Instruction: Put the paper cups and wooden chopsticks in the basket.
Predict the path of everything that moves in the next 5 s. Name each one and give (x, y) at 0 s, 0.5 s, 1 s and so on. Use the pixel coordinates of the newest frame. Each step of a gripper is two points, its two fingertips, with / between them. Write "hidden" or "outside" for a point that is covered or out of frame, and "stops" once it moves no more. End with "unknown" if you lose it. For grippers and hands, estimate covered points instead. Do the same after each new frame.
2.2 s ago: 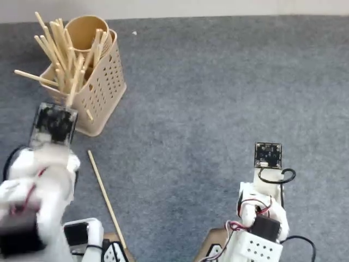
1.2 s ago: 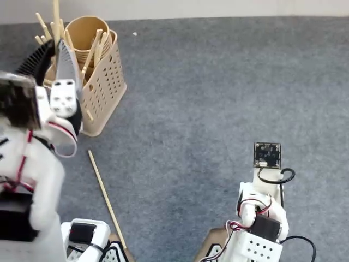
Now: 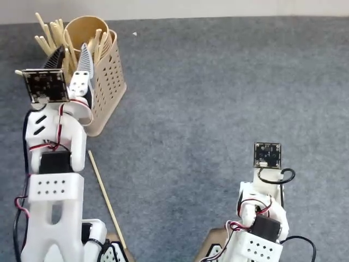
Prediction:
wooden chopstick: (76, 87) (105, 166) (105, 166) (106, 166) (106, 165) (105, 164) (129, 112) hidden (22, 99) (18, 69) (10, 17)
wooden chopstick: (107, 199) (107, 199) (107, 199) (107, 199) (107, 198) (107, 197) hidden hidden (25, 126) (21, 88) (12, 27)
left gripper: (63, 45)/(85, 43) (1, 94)/(26, 84) (60, 146)/(81, 151) (89, 169)/(109, 180) (95, 170)/(110, 178) (98, 169)/(105, 174) (122, 117)/(128, 121) (95, 43)/(103, 46) (42, 82)/(51, 81) (16, 72)/(25, 70) (5, 15)/(15, 12)

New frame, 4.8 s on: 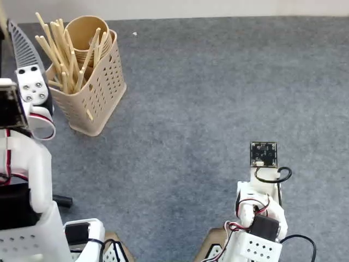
wooden chopstick: (4, 23) (18, 8) (36, 23) (55, 37) stops
wooden chopstick: (7, 34) (20, 16) (37, 28) (53, 39) (51, 37) stops
left gripper: (1, 24)/(9, 20) (12, 2)/(22, 0) (32, 20)/(41, 18) (52, 38)/(59, 36) (44, 34)/(65, 31) (31, 53)/(54, 49) (16, 77)/(40, 73) (54, 123)/(74, 120) (76, 154)/(95, 151) (76, 162)/(94, 161) (78, 171)/(95, 172)
right gripper: (257, 185)/(264, 185) (257, 185)/(264, 185) (257, 185)/(264, 185) (257, 185)/(264, 185) (257, 185)/(264, 185) (257, 185)/(264, 185) (257, 185)/(264, 185) (251, 184)/(257, 184) (247, 183)/(254, 183) stops

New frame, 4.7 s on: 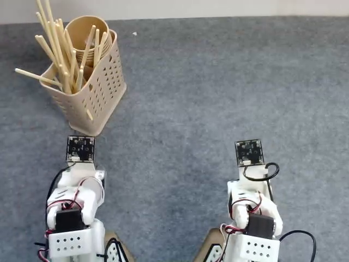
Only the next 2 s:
left gripper: (77, 166)/(94, 166) (78, 175)/(95, 176) (80, 182)/(96, 185) stops

